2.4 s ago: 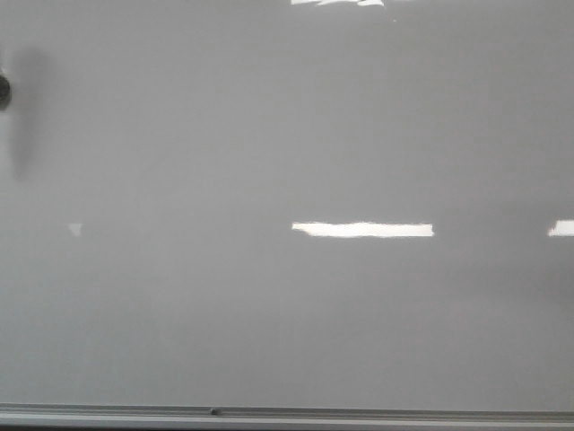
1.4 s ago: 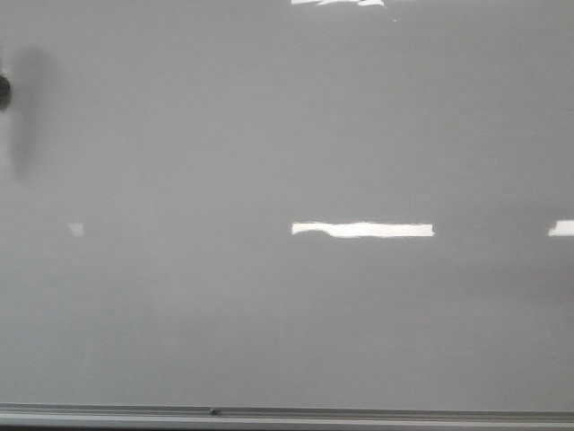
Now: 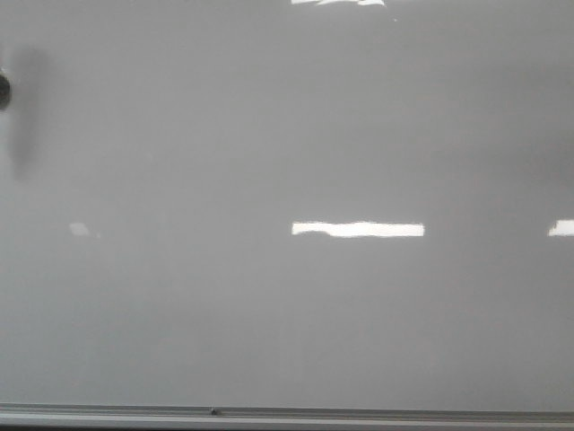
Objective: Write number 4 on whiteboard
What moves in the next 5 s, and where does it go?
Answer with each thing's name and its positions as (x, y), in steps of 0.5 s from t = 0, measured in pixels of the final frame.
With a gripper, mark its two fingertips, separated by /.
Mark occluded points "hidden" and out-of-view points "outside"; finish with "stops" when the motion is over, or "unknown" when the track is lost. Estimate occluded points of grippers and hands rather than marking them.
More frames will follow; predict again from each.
black whiteboard marker with taped magnet: (3, 92) (3, 92) (3, 92) (3, 92) (3, 92) hidden hidden (54, 41) (140, 47) (315, 69) (326, 69)
left gripper: outside outside outside outside outside (13, 131)/(2, 126) (21, 116)/(17, 106) (32, 97)/(35, 82) (112, 97)/(126, 77) (253, 137)/(273, 115) (267, 140)/(287, 117)
right gripper: outside outside outside outside outside outside outside outside outside (565, 14)/(515, 5) (439, 55)/(403, 27)

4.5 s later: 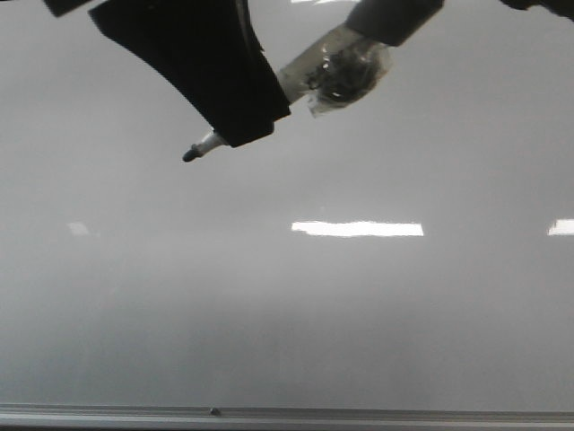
black whiteboard marker with taped magnet: (316, 69) (326, 69) (328, 69) (351, 63) hidden hidden hidden (452, 16) (414, 47) (411, 82) (415, 105)
left gripper: (254, 137)/(274, 115) (267, 140)/(287, 117) (270, 141)/(290, 118) (212, 71)/(235, 44) outside outside outside outside outside outside outside
right gripper: (565, 14)/(515, 5) (438, 55)/(402, 27) (417, 63)/(386, 32) (447, 56)/(413, 24) outside outside outside (488, 29)/(485, 23) (433, 56)/(439, 64) (430, 95)/(441, 104) (437, 125)/(451, 135)

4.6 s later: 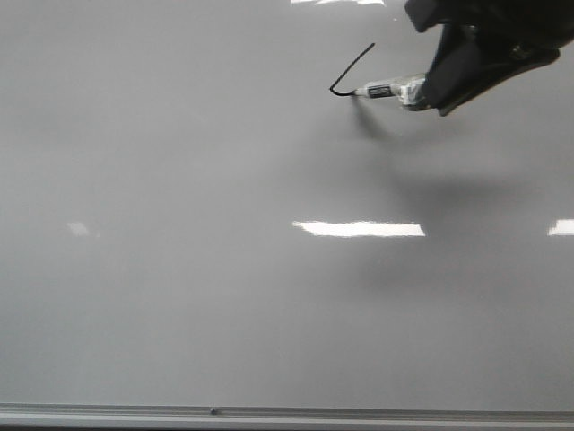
black whiteboard marker with taped magnet: (412, 89) (416, 109) (421, 129) (425, 149) (493, 70) (549, 6) (548, 5) (516, 9) (340, 21) (70, 4) hidden
left gripper: outside outside outside outside outside outside (465, 31)/(415, 13) (435, 29)/(403, 26) (275, 42)/(250, 35) (31, 16)/(7, 11) outside
right gripper: (430, 102)/(443, 111) (438, 130)/(453, 140) (446, 158)/(462, 168) (454, 186)/(472, 197) outside outside outside outside outside outside outside

